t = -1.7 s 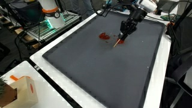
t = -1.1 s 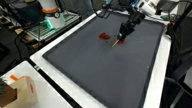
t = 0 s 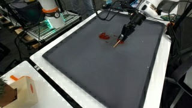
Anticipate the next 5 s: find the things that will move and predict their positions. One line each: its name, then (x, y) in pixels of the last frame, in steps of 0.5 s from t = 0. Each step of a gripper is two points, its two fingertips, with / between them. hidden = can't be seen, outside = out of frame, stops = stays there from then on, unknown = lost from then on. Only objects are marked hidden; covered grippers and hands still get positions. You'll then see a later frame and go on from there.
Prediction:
thin wooden stick: (117, 43) (118, 43) (119, 43) (123, 39) (127, 35) (128, 29) (128, 26) (127, 25) (127, 26) (127, 27) (126, 30)
gripper: (120, 40)/(121, 40) (121, 40)/(122, 40) (122, 40)/(123, 40) (126, 37)/(127, 36) (130, 31)/(131, 30) (131, 25)/(132, 24) (130, 22)/(130, 21) (130, 22)/(130, 21) (130, 22)/(130, 21) (131, 24)/(131, 23) (128, 27)/(128, 26)

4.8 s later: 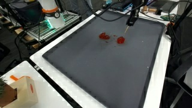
thin wooden stick: (127, 29) (124, 32) (124, 34) (124, 35) (124, 36) (122, 37) (122, 38) (122, 38) (122, 37) (126, 32) (128, 27)
gripper: (129, 26)/(129, 25) (127, 29)/(127, 28) (127, 31)/(127, 30) (126, 33)/(126, 32) (126, 33)/(126, 32) (124, 35)/(124, 33) (123, 36)/(123, 35) (123, 36)/(123, 35) (124, 36)/(124, 34) (127, 32)/(127, 31) (131, 23)/(131, 22)

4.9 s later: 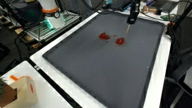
thin wooden stick: (128, 28) (128, 20) (128, 18) (128, 18) (129, 18) (135, 17) (137, 20) (134, 22) (130, 25) (128, 29) (126, 32)
gripper: (130, 24)/(130, 23) (131, 14)/(131, 13) (131, 13)/(131, 11) (131, 13)/(131, 11) (131, 13)/(131, 11) (138, 13)/(138, 12) (137, 20)/(137, 18) (134, 24)/(135, 22) (132, 25)/(132, 24) (129, 28)/(130, 26) (128, 30)/(128, 29)

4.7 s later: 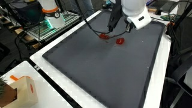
thin wooden stick: (127, 30) (125, 33) (125, 34) (125, 35) (125, 35) (130, 30) (132, 26) (132, 22) (132, 21) (132, 21) (131, 22)
gripper: (128, 29)/(129, 27) (127, 31)/(128, 29) (126, 32)/(127, 30) (127, 32)/(128, 31) (128, 33)/(129, 31) (131, 29)/(131, 28) (133, 24)/(133, 22) (133, 19)/(134, 17) (135, 16)/(135, 15) stops

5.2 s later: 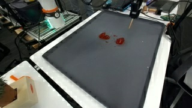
thin wooden stick: (131, 23) (129, 28) (126, 34) (124, 40) (121, 43) (120, 45) (119, 47) (118, 49) (118, 49) (119, 49) (121, 47)
gripper: (133, 18)/(134, 17) (130, 24)/(131, 23) (128, 29)/(129, 29) (126, 35)/(127, 35) (123, 39)/(124, 39) (121, 42)/(122, 42) (120, 44)/(121, 44) (120, 45)/(121, 45) (121, 46)/(122, 46) (122, 45)/(123, 45) (124, 44)/(124, 44)

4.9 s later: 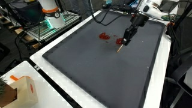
thin wooden stick: (121, 48) (123, 44) (127, 40) (129, 35) (130, 31) (131, 27) (131, 27) (128, 27) (123, 29) (121, 31) (119, 34)
gripper: (123, 44)/(124, 44) (125, 42)/(126, 41) (129, 37)/(130, 36) (132, 31)/(132, 30) (133, 26)/(133, 25) (133, 23)/(134, 22) (133, 23)/(134, 22) (131, 23)/(132, 22) (124, 27)/(125, 25) (122, 30)/(123, 29) (121, 32)/(122, 31)

